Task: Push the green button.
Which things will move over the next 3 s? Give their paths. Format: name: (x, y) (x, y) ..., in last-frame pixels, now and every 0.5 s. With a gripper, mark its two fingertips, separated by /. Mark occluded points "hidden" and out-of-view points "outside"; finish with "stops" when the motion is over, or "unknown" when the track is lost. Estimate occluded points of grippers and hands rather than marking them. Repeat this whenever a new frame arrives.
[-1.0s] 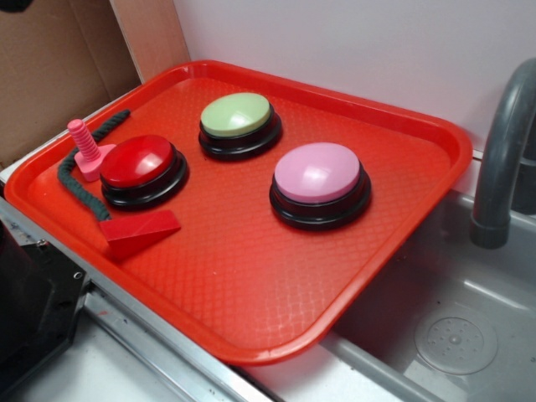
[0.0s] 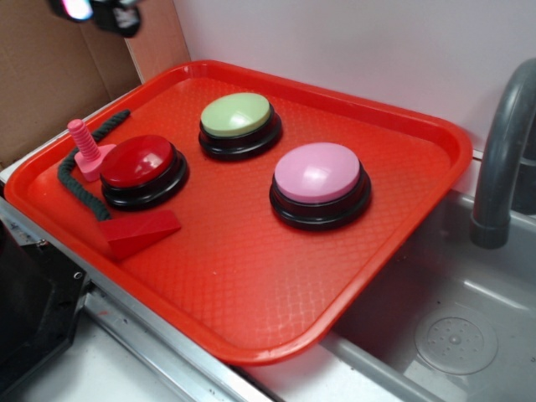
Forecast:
robot's right gripper: (94, 28)/(134, 40) (174, 87)/(212, 104) (201, 110)/(235, 130) (188, 80)/(225, 101) (164, 55)/(203, 74) (149, 44)/(191, 59) (137, 34)/(181, 49)

